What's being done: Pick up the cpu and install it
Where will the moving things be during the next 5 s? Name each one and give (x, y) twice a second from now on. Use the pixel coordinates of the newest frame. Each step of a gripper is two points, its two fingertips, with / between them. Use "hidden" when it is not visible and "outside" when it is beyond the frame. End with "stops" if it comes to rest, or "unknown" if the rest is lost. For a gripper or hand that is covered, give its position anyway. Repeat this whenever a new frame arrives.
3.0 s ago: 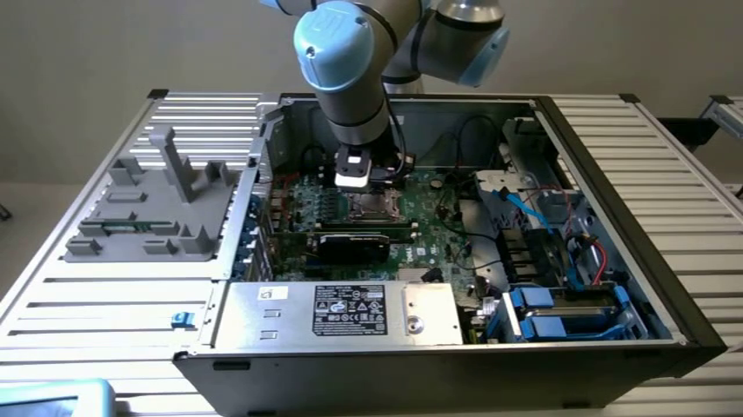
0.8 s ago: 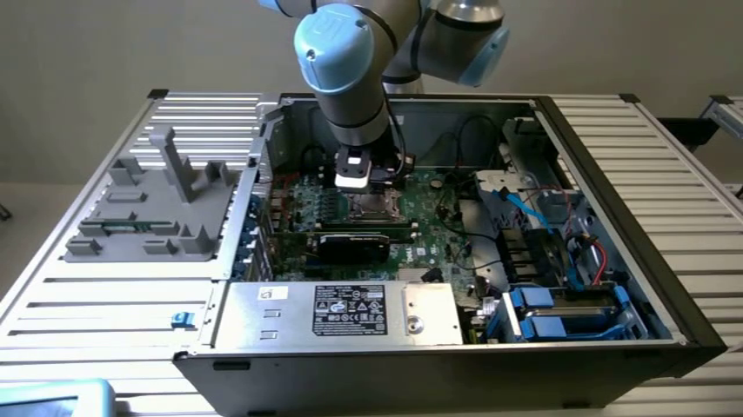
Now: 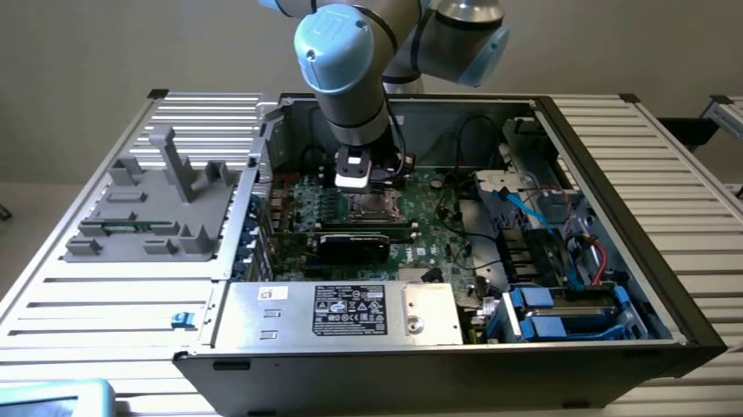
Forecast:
gripper: (381, 186)/(381, 186) (381, 184)/(381, 184) (381, 176)/(382, 176) (381, 171)/(381, 171) (377, 170)/(377, 170) (374, 171)/(374, 171) (373, 169)/(374, 169) (373, 168)/(373, 168) (370, 175)/(370, 175) (363, 180)/(363, 180) (359, 180)/(360, 180)

